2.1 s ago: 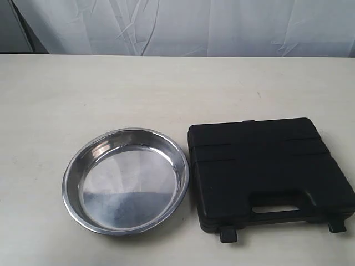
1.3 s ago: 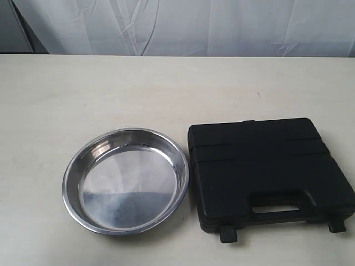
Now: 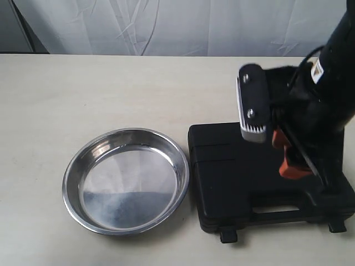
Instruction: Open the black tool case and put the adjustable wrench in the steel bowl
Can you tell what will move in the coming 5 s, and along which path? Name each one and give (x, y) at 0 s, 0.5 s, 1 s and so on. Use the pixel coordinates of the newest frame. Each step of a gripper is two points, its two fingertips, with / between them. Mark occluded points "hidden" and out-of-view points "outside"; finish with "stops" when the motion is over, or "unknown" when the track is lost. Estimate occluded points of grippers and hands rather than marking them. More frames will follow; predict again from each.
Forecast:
black tool case: (267, 173) (267, 173) (267, 173) (267, 173) (267, 173) (268, 173) (269, 174) (271, 174) (271, 169) (272, 163) (268, 154)
robot's right gripper: (284, 176)/(277, 143) (304, 222)/(295, 188) (286, 217)/(279, 185) (280, 223)/(274, 193) (279, 228)/(273, 197) (280, 235)/(273, 205) (278, 228)/(275, 216) (283, 225)/(280, 213) (288, 204)/(285, 191) (288, 145)/(286, 133) (283, 107)/(283, 98)

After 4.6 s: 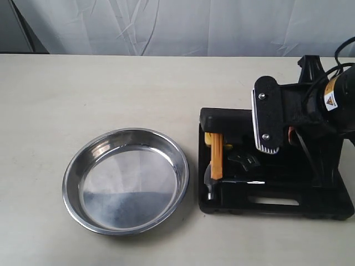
black tool case: (272, 162) (268, 152) (262, 143) (258, 135) (256, 129) (253, 131) (254, 146) stops
adjustable wrench with black handle: (275, 164) (271, 160) (266, 159) (263, 162) stops
robot's right gripper: (287, 138)/(286, 126) (283, 102)/(283, 93) (269, 76)/(269, 66) (264, 62)/(264, 53) (240, 48)/(240, 48) (238, 66)/(238, 66) (286, 92)/(286, 92) (239, 84)/(239, 84) (296, 94)/(296, 94) (207, 81)/(207, 81) (304, 113)/(304, 113)

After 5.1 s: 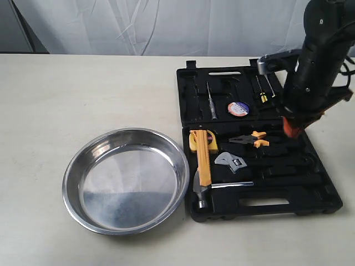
adjustable wrench with black handle: (262, 162) (262, 162) (262, 162) (262, 162) (262, 162) (262, 162) (262, 162) (262, 162) (265, 158) (247, 153) (178, 148)
robot's right gripper: (289, 133)/(289, 133) (202, 95)/(202, 95) (258, 108)/(258, 108) (254, 151)/(259, 134) (268, 172)/(262, 152) (264, 172)/(257, 152) (258, 173)/(252, 153) (257, 174)/(253, 164) (264, 176)/(260, 165) (261, 163)/(258, 151) (161, 141)/(160, 128)

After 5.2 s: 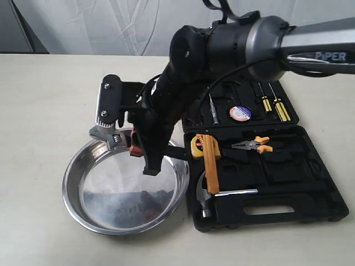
adjustable wrench with black handle: (140, 146) (126, 166) (130, 171) (130, 175) (130, 179) (130, 182) stops
robot's right gripper: (135, 153)/(136, 140) (121, 176)/(123, 163) (122, 181)/(126, 164) (124, 153)/(124, 152) (181, 89)/(181, 89) (259, 132)/(259, 132) (323, 88)/(323, 88) outside outside outside outside

